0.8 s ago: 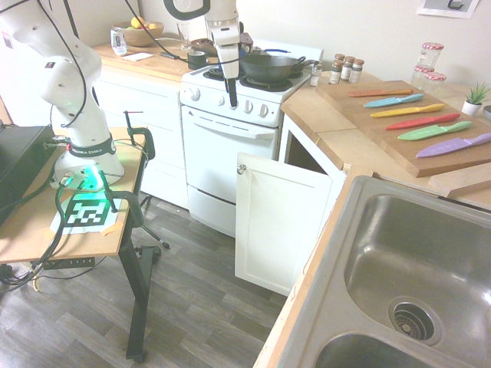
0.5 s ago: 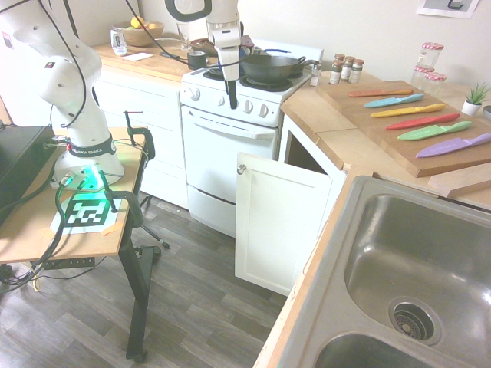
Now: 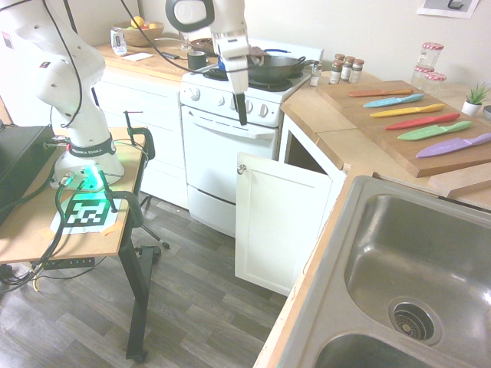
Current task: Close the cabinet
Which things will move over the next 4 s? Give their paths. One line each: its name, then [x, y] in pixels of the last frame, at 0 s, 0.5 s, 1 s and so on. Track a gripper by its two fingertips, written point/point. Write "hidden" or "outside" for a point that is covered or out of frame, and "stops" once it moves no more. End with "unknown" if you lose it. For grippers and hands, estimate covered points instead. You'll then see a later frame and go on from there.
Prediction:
white cabinet door with metal knob: [278, 224] [278, 224] [278, 224] [278, 224] [278, 224] [278, 224] [279, 222] [289, 215] [298, 210]
gripper: [243, 121]/[240, 111] [260, 171]/[256, 157] [266, 199]/[260, 183] [273, 199]/[265, 185] [277, 194]/[269, 182] [276, 191]/[271, 184] [273, 179]/[273, 178] [276, 156]/[276, 156] [283, 134]/[283, 134]

